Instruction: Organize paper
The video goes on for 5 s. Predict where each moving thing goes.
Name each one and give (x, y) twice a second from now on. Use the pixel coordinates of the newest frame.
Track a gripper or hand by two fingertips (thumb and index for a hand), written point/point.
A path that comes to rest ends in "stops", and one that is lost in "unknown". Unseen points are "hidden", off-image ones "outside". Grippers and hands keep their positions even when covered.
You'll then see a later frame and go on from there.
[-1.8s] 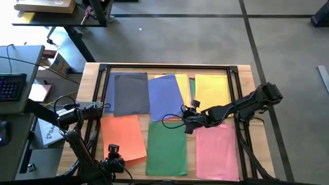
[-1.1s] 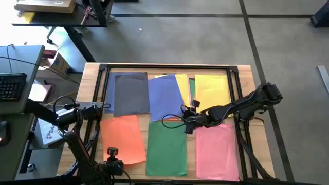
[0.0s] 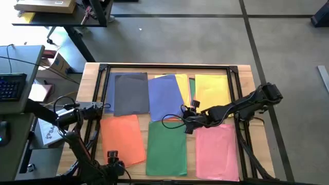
orange paper: (123, 140) (123, 140) (125, 143) (122, 147) stops
left gripper: (115, 160)/(120, 163) (128, 151)/(132, 164) (129, 154)/(128, 168) (125, 158)/(123, 171) (133, 154)/(128, 170) (143, 150)/(137, 168) (147, 149)/(140, 168) (149, 149)/(141, 168) (149, 126)/(151, 142) (142, 116)/(145, 128) (140, 113)/(142, 124)
right gripper: (182, 120)/(184, 115) (182, 120)/(184, 115) (181, 120)/(183, 115) (181, 120)/(182, 116) (179, 125)/(180, 120) (175, 134)/(177, 128) (175, 138)/(176, 132) (176, 140)/(177, 134) stops

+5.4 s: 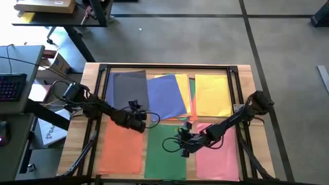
black paper: (131, 92) (130, 89) (138, 100) (146, 110) (155, 119) (165, 131) (172, 143) (172, 147) stops
left gripper: (140, 112)/(142, 118) (140, 108)/(141, 110) (143, 119)/(144, 121) (146, 129)/(148, 130) (150, 137)/(151, 139) (153, 145)/(154, 149) (147, 143)/(147, 153) (138, 141)/(139, 156) (140, 142)/(140, 158) (151, 130)/(149, 145) (154, 119)/(153, 129)
right gripper: (175, 140)/(176, 135) (175, 140)/(176, 135) (173, 140)/(174, 134) (171, 141)/(171, 135) (168, 143)/(170, 139) (170, 150)/(172, 147) (179, 163)/(180, 161) (180, 166)/(182, 162) (179, 161)/(183, 154) (180, 154)/(184, 148) (180, 153)/(185, 147)
passerby's hand: outside outside outside outside outside outside outside outside outside (291, 39)/(287, 43) (306, 75)/(301, 79)

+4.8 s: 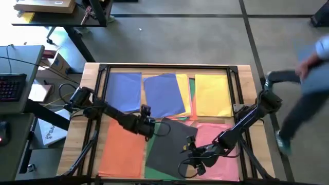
blue paper: (164, 96) (164, 96) (165, 95) (168, 108) (163, 111) (151, 91) (145, 83) (141, 79) (138, 81) (132, 82) (128, 79)
left gripper: (154, 120)/(153, 131) (153, 117)/(153, 126) (153, 116)/(154, 119) (150, 111)/(151, 113) (143, 94)/(144, 96) (136, 76)/(138, 78) (136, 71)/(137, 72) (137, 68)/(139, 70) (136, 70)/(138, 71) (134, 73)/(136, 74) (130, 77)/(132, 78)
right gripper: (180, 153)/(185, 147) (180, 153)/(185, 147) (180, 153)/(185, 147) (181, 152)/(185, 147) (187, 152)/(192, 147) (189, 157)/(191, 148) (190, 158)/(190, 147) (190, 157)/(191, 146) (190, 155)/(191, 144) (187, 148)/(187, 138) (182, 139)/(183, 129)

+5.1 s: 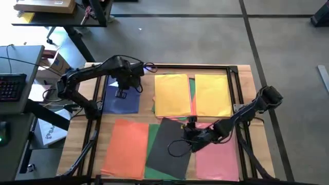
blue paper: (129, 78) (133, 80) (134, 81) (134, 84) (135, 91) (134, 88) (132, 88) (129, 92) (123, 97) (123, 96) (127, 95)
blue paper: (122, 93) (122, 93) (122, 93) (122, 93) (122, 93) (124, 94) (125, 94) (128, 97) stops
left gripper: (129, 78)/(131, 79) (127, 82)/(130, 83) (129, 84)/(131, 85) (126, 88)/(136, 98) (122, 89)/(134, 97) (127, 67)/(139, 67) (128, 63)/(138, 59) (124, 67)/(131, 66) (121, 73)/(125, 73) (121, 72)/(124, 72) (119, 70)/(122, 70)
right gripper: (181, 137)/(182, 127) (162, 97)/(163, 86) (153, 85)/(154, 79) (152, 88)/(153, 85) (150, 91)/(152, 90) (151, 80)/(153, 78) (147, 78)/(149, 76) (146, 76)/(148, 72) (149, 79)/(150, 67) (153, 77)/(153, 65) (156, 75)/(155, 64)

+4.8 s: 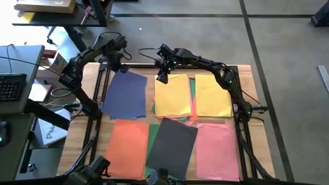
blue paper: (124, 95) (131, 95) (134, 94) (134, 94) (134, 94) (134, 94) (134, 95) (134, 96) (134, 98) stops
left gripper: (119, 70)/(122, 70) (118, 71)/(121, 70) (118, 71)/(121, 70) (118, 72)/(121, 71) (119, 72)/(122, 71) (119, 72)/(122, 71) (121, 73)/(126, 72) (126, 76)/(137, 75) (127, 79)/(138, 77) (126, 80)/(137, 79) (123, 79)/(134, 77)

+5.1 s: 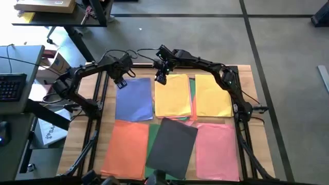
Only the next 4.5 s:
blue paper: (134, 99) (134, 99) (134, 99) (131, 97) (127, 94) (125, 94) stops
blue paper: (134, 99) (134, 99) (134, 99) (131, 97) (127, 94) (125, 94) stops
left gripper: (123, 78)/(134, 76) (132, 92)/(140, 88) (137, 103)/(143, 100) (133, 106)/(139, 103) (130, 105)/(137, 104) (132, 103)/(139, 100) (150, 104)/(154, 96) (153, 109)/(156, 102) (155, 110)/(158, 106) (156, 109)/(160, 105)
right gripper: (155, 76)/(154, 65) (161, 82)/(157, 68) (164, 86)/(159, 71) (158, 91)/(157, 78) (159, 96)/(158, 81) (168, 92)/(169, 79) (173, 106)/(180, 95) (185, 105)/(186, 95) (187, 104)/(189, 95) (188, 105)/(190, 97)

